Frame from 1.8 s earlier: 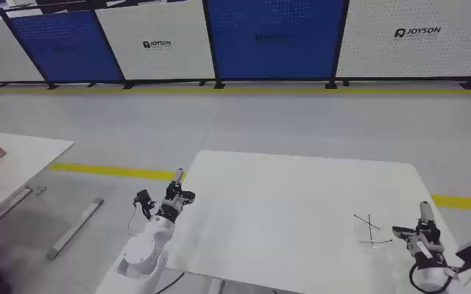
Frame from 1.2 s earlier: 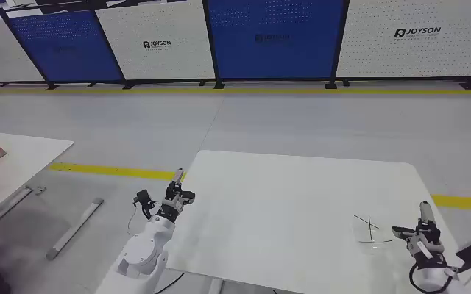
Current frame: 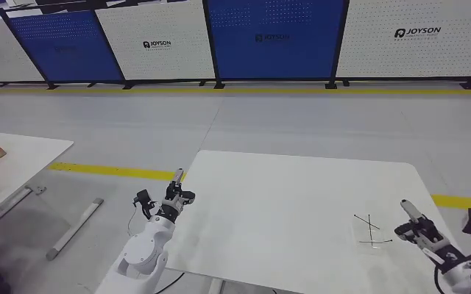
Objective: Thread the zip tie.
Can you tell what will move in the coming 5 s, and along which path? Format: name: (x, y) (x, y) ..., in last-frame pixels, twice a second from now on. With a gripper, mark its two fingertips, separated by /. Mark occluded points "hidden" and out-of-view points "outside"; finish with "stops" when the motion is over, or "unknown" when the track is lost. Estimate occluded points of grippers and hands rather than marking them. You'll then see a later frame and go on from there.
robot's right gripper: (403, 201)/(400, 225) (386, 208)/(390, 231) (385, 220)/(396, 235) (382, 224)/(396, 237) (371, 234)/(389, 239) (377, 235)/(395, 239) (384, 236)/(407, 245) (379, 230)/(404, 243) (375, 228)/(402, 245) (375, 226)/(403, 249) (378, 227)/(409, 251)

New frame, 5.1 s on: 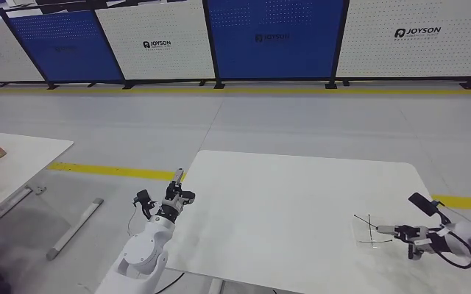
black zip tie: (376, 242) (376, 242) (376, 242) (376, 242) (376, 240) (376, 236) (377, 232) (369, 229) (355, 225) (330, 220) (318, 219)
robot's right gripper: (377, 228)/(409, 252) (381, 232)/(399, 246) (385, 236)/(395, 244) (384, 236)/(394, 244) (388, 239)/(389, 240) (390, 233)/(390, 233) (393, 231)/(393, 231) (385, 227)/(385, 227) (371, 224)/(372, 224) (345, 218)/(345, 218) (324, 223)/(324, 223)

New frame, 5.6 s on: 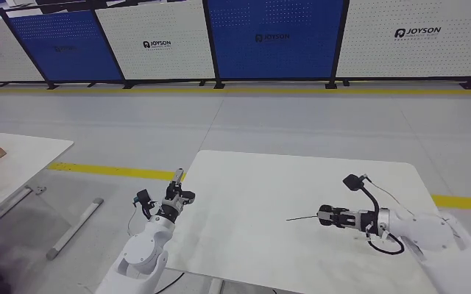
black zip tie: (303, 218) (302, 209) (300, 201) (298, 193) (291, 197) (283, 200) (280, 201) (282, 198) stops
robot's left gripper: (189, 192)/(180, 168) (189, 192)/(180, 168) (189, 192)/(180, 168) (189, 192)/(180, 168) (189, 192)/(180, 168) (189, 192)/(180, 168) (189, 192)/(180, 168) (189, 192)/(180, 168) (189, 192)/(180, 168) (189, 192)/(180, 167) (220, 208)/(219, 177)
robot's right gripper: (316, 214)/(316, 214) (316, 213)/(316, 213) (311, 192)/(311, 192) (311, 192)/(311, 191) (295, 197)/(295, 197) (295, 198)/(295, 198) (291, 201)/(291, 200) (291, 200)/(291, 199) (290, 197)/(290, 196) stops

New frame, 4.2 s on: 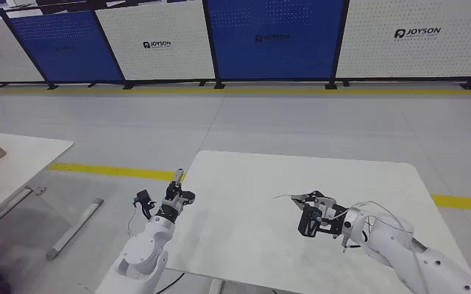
black zip tie: (283, 195) (282, 195) (281, 194) (280, 194) (277, 198) (277, 198) (277, 198) (275, 198) (273, 198) stops
robot's left gripper: (189, 192)/(180, 168) (199, 192)/(189, 165) (221, 209)/(222, 178) (234, 220)/(229, 185) (243, 225)/(236, 188) (256, 221)/(246, 182) (269, 226)/(258, 184) (272, 219)/(262, 177) (270, 212)/(258, 173) (270, 212)/(258, 173) (273, 214)/(260, 176)
robot's right gripper: (291, 196)/(291, 195) (291, 196)/(291, 195) (291, 196)/(291, 195) (287, 195)/(287, 194) (285, 199)/(285, 198) (285, 199)/(285, 198) (285, 199)/(285, 198) (285, 199)/(285, 198) (285, 198)/(285, 198) (279, 198)/(279, 198) (279, 198)/(279, 198)

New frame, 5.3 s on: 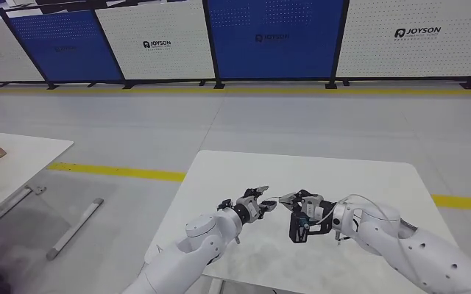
black zip tie: (271, 198) (271, 198) (271, 198) (270, 197) (268, 197) (267, 196) (261, 196) (255, 192) (255, 194) (256, 196) (258, 198)
robot's left gripper: (273, 203)/(266, 182) (271, 194)/(271, 194) (273, 198)/(271, 193) (275, 207)/(268, 185) (273, 196)/(273, 196) (268, 193)/(268, 193) (263, 193)/(263, 192) (257, 189)/(257, 189) (257, 191)/(257, 191) (260, 197)/(260, 197) (260, 195)/(260, 195)
robot's right gripper: (279, 198)/(279, 198) (279, 198)/(279, 198) (279, 198)/(279, 198) (279, 198)/(279, 198) (279, 198)/(279, 198) (281, 213)/(286, 183) (294, 221)/(312, 176) (295, 217)/(317, 176) (288, 211)/(309, 185) (288, 211)/(309, 185) (287, 208)/(306, 192)

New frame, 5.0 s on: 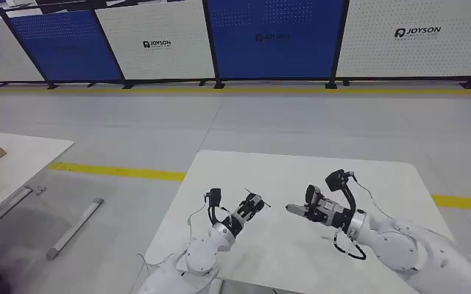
robot's right gripper: (287, 208)/(306, 192) (288, 205)/(299, 206) (287, 205)/(295, 212) (285, 208)/(292, 218) (275, 213)/(282, 223) (275, 204)/(281, 215) (275, 204)/(281, 216) (274, 204)/(279, 215) (273, 207)/(276, 214) (272, 208)/(274, 213) (271, 212)/(272, 212)

